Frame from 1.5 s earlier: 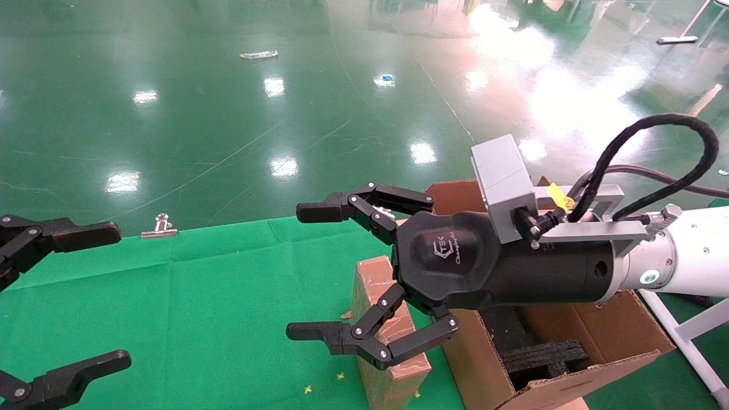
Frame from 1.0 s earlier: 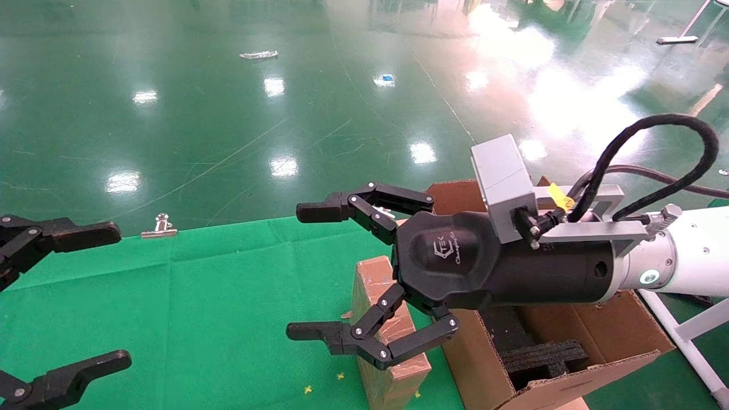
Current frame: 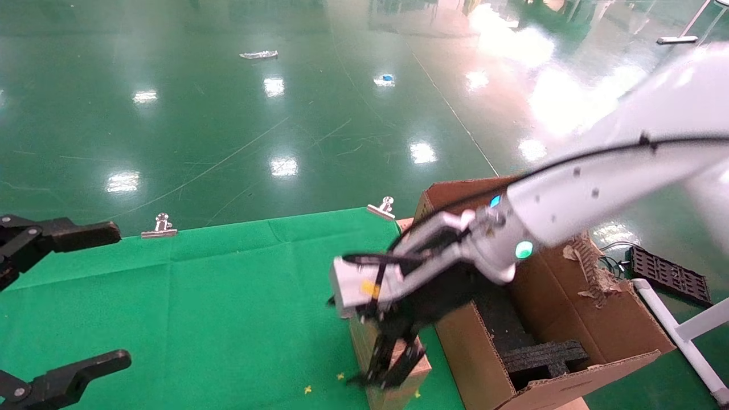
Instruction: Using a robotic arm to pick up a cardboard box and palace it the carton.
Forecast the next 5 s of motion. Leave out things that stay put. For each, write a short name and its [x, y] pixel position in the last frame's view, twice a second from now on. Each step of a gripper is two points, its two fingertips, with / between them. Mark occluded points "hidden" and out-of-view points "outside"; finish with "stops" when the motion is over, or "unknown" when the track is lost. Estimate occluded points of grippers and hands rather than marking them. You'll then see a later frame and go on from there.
small brown cardboard box: [385, 337] [385, 337] [385, 337] [386, 337] [389, 336] [390, 334] [389, 329] [409, 247] [537, 215] [584, 253] [573, 270]
robot's left gripper: outside/[26, 288] outside/[26, 288] outside/[26, 288] outside/[26, 288] outside/[26, 288] outside/[27, 289] [43, 400]/[38, 295] [59, 366]/[56, 314] [63, 345]/[62, 331] [63, 342]/[63, 333] [62, 357]/[59, 321]
robot's right gripper: [348, 378]/[332, 314] [406, 332]/[388, 275] [408, 338]/[399, 282] [383, 328]/[405, 288] [380, 345]/[403, 307] [391, 355]/[411, 319] [397, 345]/[409, 323] [418, 217]/[424, 209] [548, 167]/[556, 163] [586, 245]/[594, 242] [584, 268]/[592, 266]

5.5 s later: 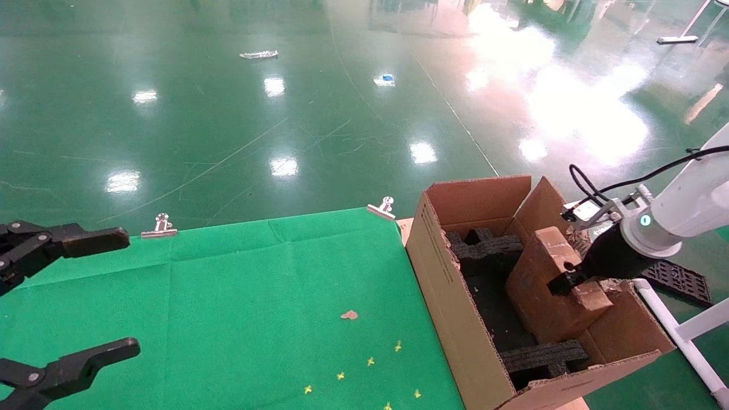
small brown cardboard box: [556, 286] [543, 292] [546, 295] [546, 300] [519, 310] stops
robot's left gripper: [49, 390]/[44, 300] outside/[29, 290] stops
robot's right gripper: [562, 289]/[568, 286] [543, 301]/[549, 298] [548, 305]/[554, 302] [549, 298]/[565, 291] [530, 224]/[556, 209] [526, 122]/[559, 98] [455, 137]/[481, 110] [380, 180]/[399, 146] [331, 227]/[345, 178] [306, 297]/[313, 220] [304, 345]/[306, 247]

